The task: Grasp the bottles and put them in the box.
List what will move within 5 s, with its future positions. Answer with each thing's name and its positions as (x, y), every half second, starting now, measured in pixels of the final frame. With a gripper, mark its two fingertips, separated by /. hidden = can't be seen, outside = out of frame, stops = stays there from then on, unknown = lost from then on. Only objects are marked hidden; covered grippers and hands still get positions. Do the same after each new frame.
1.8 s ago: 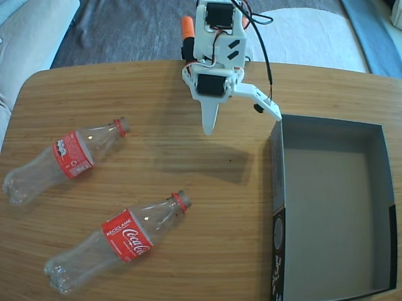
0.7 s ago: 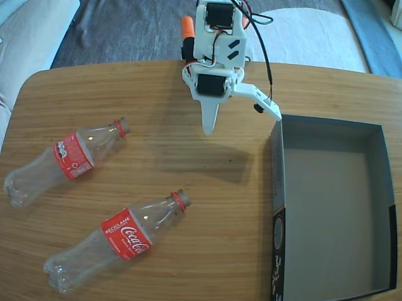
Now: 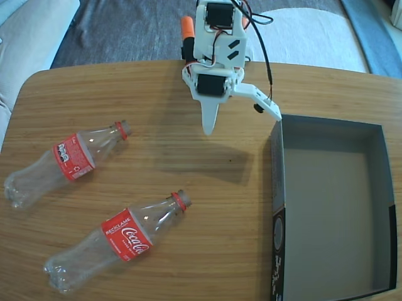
clear Coca-Cola bottle with red label: (67, 164) (64, 158) (65, 160) (66, 164) (66, 163) (63, 157) stops
gripper: (210, 132)/(210, 133) (210, 132)/(210, 133) (211, 133)/(211, 133) (210, 136)/(208, 140) (209, 131)/(208, 135) (208, 151)/(203, 166) (199, 170)/(207, 197) (148, 178)/(164, 205) (147, 172)/(171, 203) (158, 175)/(189, 217) (159, 186)/(188, 227)

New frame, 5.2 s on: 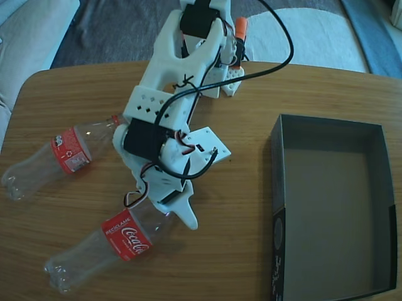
clear Coca-Cola bottle with red label: (117, 242) (117, 243) (116, 242) (109, 237) (103, 231) (91, 238) (90, 243) (140, 262) (228, 291) (306, 269) (333, 242)
gripper: (164, 187)/(193, 226) (163, 193)/(190, 232) (159, 196)/(182, 237) (158, 196)/(173, 223) (159, 197)/(166, 209) (154, 203)/(161, 215) (152, 209)/(158, 220) (178, 221)/(188, 233) (267, 230)/(283, 237) (329, 203)/(344, 205) (313, 178)/(327, 181)

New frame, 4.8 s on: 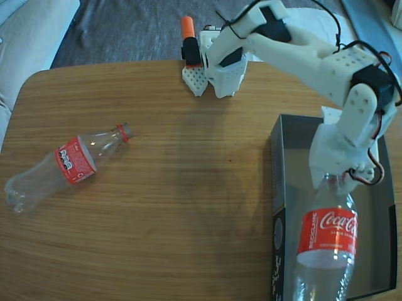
clear Coca-Cola bottle with red label: (326, 252) (340, 231) (349, 213) (341, 209) (330, 209) (322, 211) (320, 214) (323, 216) (321, 216) (316, 215) (322, 216)
clear Coca-Cola bottle with red label: (68, 167) (65, 160) (62, 156) (64, 159) (67, 165) (65, 161) (64, 159) (66, 163) stops
gripper: (319, 190)/(333, 193) (313, 163)/(327, 166) (330, 141)/(343, 143) (328, 139)/(339, 141) (315, 140)/(325, 142) (310, 147)/(321, 149) (306, 147)/(317, 149) (305, 151)/(333, 157) (302, 175)/(333, 186) (229, 179)/(240, 190) (179, 148)/(179, 148)

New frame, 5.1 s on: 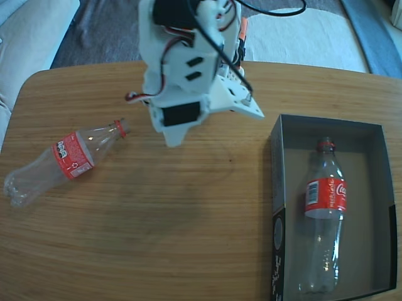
clear Coca-Cola bottle with red label: (66, 162) (66, 162) (66, 162) (64, 159) (64, 159) (66, 163) (65, 162) (66, 164) (65, 163) (56, 162) (54, 168)
gripper: (171, 142)/(172, 143) (146, 115)/(146, 116) (134, 103)/(134, 103) (122, 106)/(122, 106) (100, 108)/(113, 132) (106, 116)/(119, 140) (103, 126)/(117, 149) (100, 133)/(113, 156) (103, 136)/(117, 158) (103, 136)/(110, 146) (105, 138)/(110, 146)

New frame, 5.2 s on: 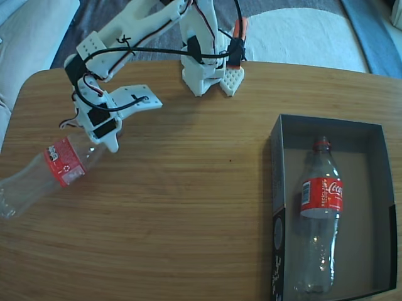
clear Coca-Cola bottle with red label: (55, 170) (62, 207) (203, 216) (340, 225) (370, 209) (382, 204) (381, 210) (376, 211) (364, 211) (359, 211) (359, 211)
gripper: (107, 140)/(112, 149) (128, 170)/(135, 181) (236, 190)/(250, 199) (340, 150)/(354, 153) (365, 141)/(377, 142) (364, 140)/(374, 141) (364, 148)/(375, 149) (363, 150)/(373, 151) (357, 148)/(372, 149) (345, 175)/(363, 182) (314, 178)/(334, 192)

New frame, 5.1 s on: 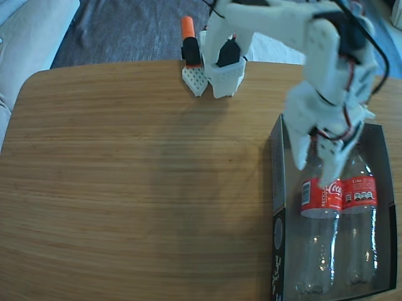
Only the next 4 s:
gripper: (301, 170)/(315, 181) (252, 138)/(253, 140) (220, 132)/(220, 132) (217, 129)/(217, 129) (216, 129)/(216, 129) (208, 132)/(208, 132) stops

